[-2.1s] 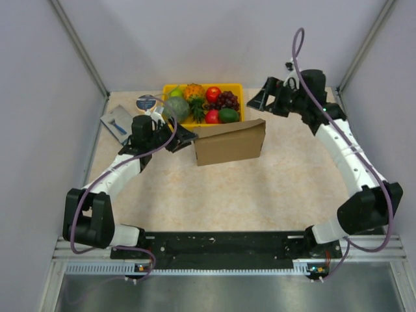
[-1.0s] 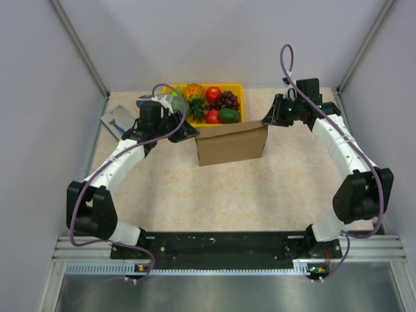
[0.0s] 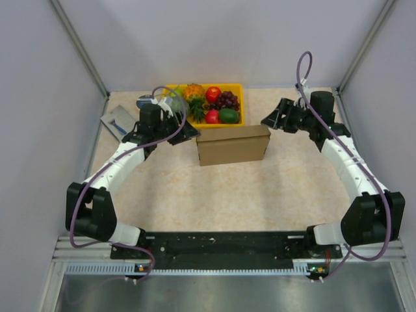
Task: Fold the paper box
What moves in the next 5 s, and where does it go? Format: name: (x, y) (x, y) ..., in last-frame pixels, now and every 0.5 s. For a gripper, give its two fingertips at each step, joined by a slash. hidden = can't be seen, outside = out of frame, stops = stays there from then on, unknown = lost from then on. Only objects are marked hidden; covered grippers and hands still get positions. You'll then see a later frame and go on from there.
brown cardboard box: (233, 145) (232, 145) (232, 144) (231, 144) (231, 144) (231, 144) (231, 144) (231, 144) (231, 147) (231, 163) (233, 184)
robot's left gripper: (191, 137)/(200, 133) (196, 136)/(199, 135) (190, 140)/(199, 136) (192, 143)/(200, 139) (191, 142)/(199, 137) (193, 148)/(199, 141) (197, 145)/(198, 144) (193, 150)/(199, 145) (200, 152)/(202, 151) (185, 180)/(195, 177) (182, 187)/(194, 182)
robot's right gripper: (263, 122)/(273, 124) (265, 137)/(268, 138) (264, 131)/(269, 133) (265, 129)/(268, 131) (264, 124)/(264, 125) (263, 123)/(264, 124) (262, 123)/(263, 124) (262, 122)/(263, 123) (262, 123)/(264, 124) (276, 148)/(291, 154) (246, 173)/(263, 167)

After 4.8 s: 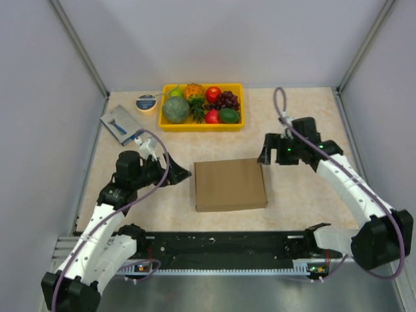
brown cardboard box: (230, 185) (240, 183) (227, 174) (214, 166) (211, 164) (237, 163) (286, 158) (307, 135) (315, 110) stops
robot's left gripper: (177, 176)/(190, 173) (204, 178)/(214, 175) (206, 148)/(220, 143) (173, 146)/(187, 140) (124, 161)/(140, 147) (127, 165)/(144, 152) (135, 162)/(150, 150) (142, 157)/(159, 147) (151, 150)/(167, 141) (153, 148)/(169, 140) (154, 146)/(170, 139)
robot's right gripper: (259, 161)/(276, 161) (256, 170)/(275, 168) (254, 173)/(274, 167) (246, 187)/(264, 174) (194, 182)/(201, 162) (213, 175)/(219, 164) (269, 161)/(281, 155) (284, 133)/(295, 126) (287, 106)/(299, 100) (287, 106)/(301, 102) (284, 104)/(302, 100)

